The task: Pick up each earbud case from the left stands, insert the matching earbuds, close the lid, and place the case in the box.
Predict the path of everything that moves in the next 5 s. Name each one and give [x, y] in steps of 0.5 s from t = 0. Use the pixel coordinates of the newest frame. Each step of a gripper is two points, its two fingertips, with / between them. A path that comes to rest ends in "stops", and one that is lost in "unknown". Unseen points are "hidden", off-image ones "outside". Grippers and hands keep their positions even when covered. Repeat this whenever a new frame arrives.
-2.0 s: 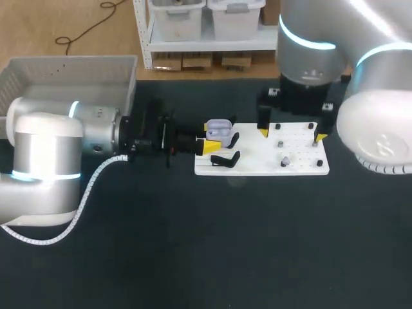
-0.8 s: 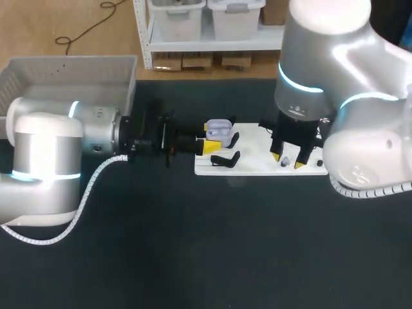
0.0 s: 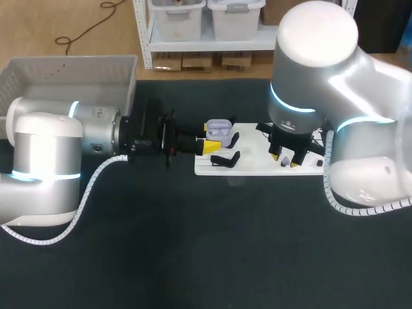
lavender earbud: [286, 161] [286, 161] [286, 161] [285, 160] [285, 160] [289, 141] [288, 125] [275, 119] [263, 112] [240, 116] [220, 121]
robot's right gripper: [280, 159]/[293, 165] [282, 161]/[296, 167] [282, 160]/[293, 165] [282, 162]/[291, 166] [283, 161]/[290, 164] [287, 147]/[295, 149] [284, 128]/[293, 127] [269, 121]/[277, 120] [261, 115]/[269, 113] [234, 120]/[241, 118] [215, 126]/[222, 123]

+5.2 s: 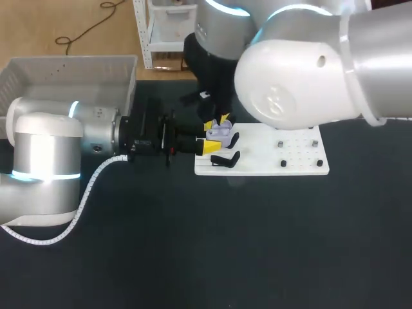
lavender earbud: [214, 123] [213, 123] [216, 125] [216, 128] [219, 131] [219, 131] [219, 131] stops
robot's right gripper: [210, 126]/[217, 123] [207, 125]/[214, 121] [210, 124]/[217, 121] [210, 127]/[217, 124] [213, 129]/[220, 126] [213, 130]/[220, 127] [214, 130]/[221, 126] [212, 130]/[219, 127] [213, 130]/[220, 127] [210, 132]/[219, 127] [203, 121]/[238, 105]

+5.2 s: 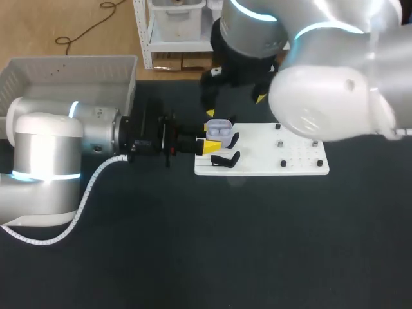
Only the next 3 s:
lavender earbud case: [219, 133] [219, 133] [219, 136] [219, 136] [203, 117] [145, 90] [104, 73]
robot's left gripper: [220, 135]/[220, 144] [220, 135]/[220, 144] [220, 135]/[220, 144] [220, 135]/[220, 144] [206, 118]/[208, 126] [140, 83]/[144, 90] [84, 65]/[90, 71]
robot's right gripper: [213, 112]/[254, 100] [219, 107]/[260, 101] [218, 121]/[259, 113] [223, 102]/[266, 93] [248, 97]/[288, 81] [264, 105]/[298, 90] [265, 106]/[298, 91]

